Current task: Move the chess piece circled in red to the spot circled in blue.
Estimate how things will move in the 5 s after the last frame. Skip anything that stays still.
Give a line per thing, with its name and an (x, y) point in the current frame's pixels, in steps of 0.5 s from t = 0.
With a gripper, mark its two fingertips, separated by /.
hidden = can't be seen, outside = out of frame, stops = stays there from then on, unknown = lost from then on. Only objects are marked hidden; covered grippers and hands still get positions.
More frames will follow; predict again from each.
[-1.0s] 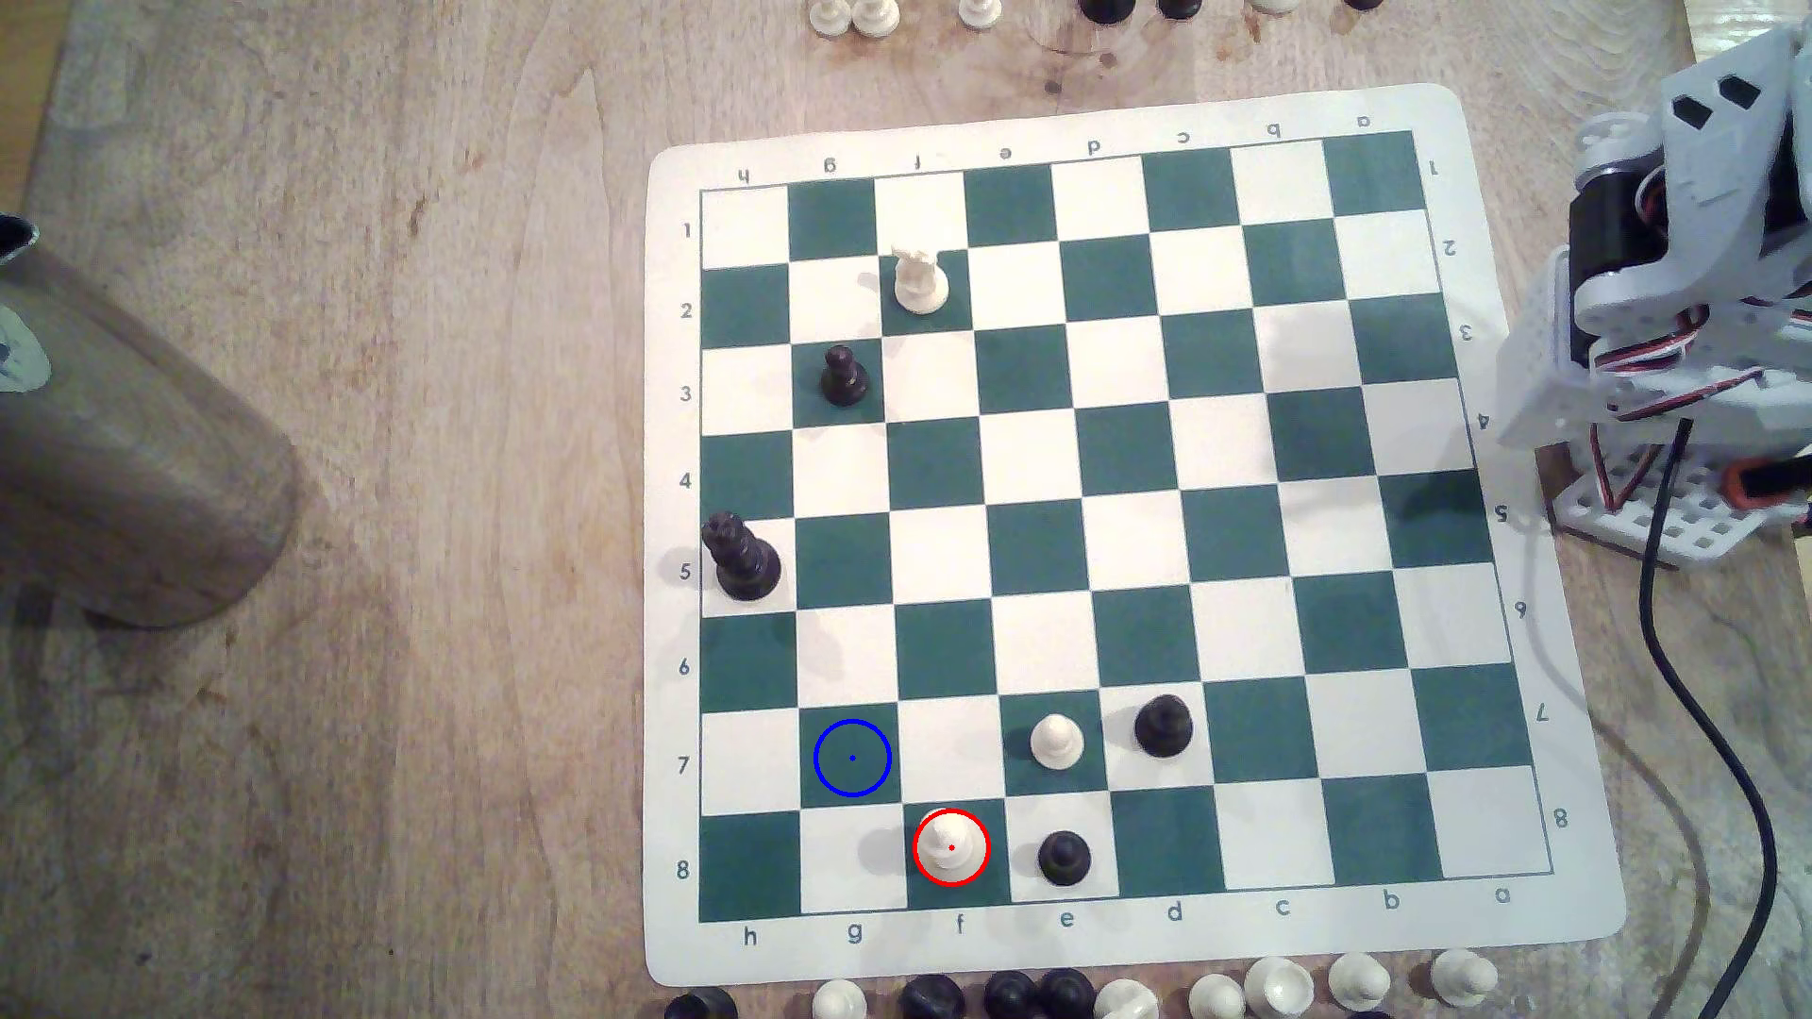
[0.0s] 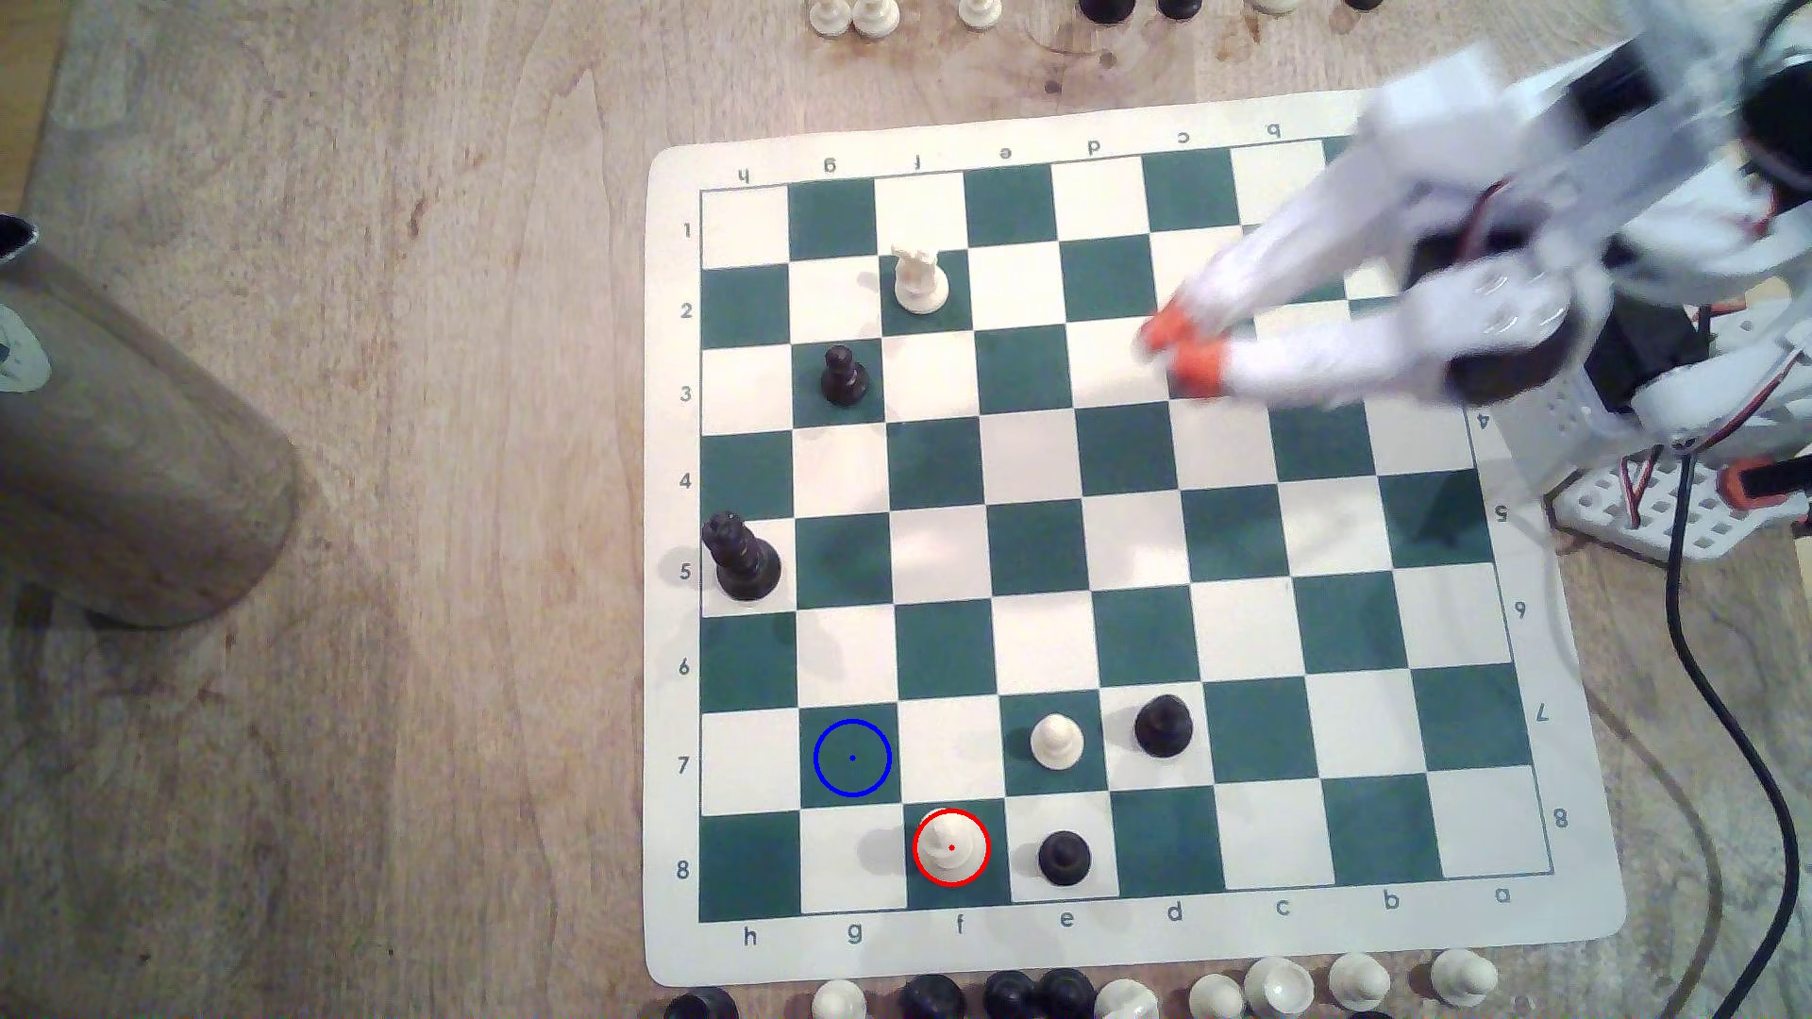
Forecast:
white chess piece: (951, 846) (951, 846) (951, 846) (951, 846) (951, 846) (951, 846) (949, 845) (947, 844) (929, 831) (847, 767) (841, 753)
gripper: (1125, 380)/(1125, 381) (1049, 589)/(1083, 645) (996, 681)/(1031, 736) (983, 745)/(1015, 795) (949, 780)/(975, 826) (939, 819)/(969, 872) (918, 833)/(948, 886) (920, 833)/(935, 860) (893, 848)/(907, 874) (811, 769)/(821, 794) (795, 746)/(806, 771)

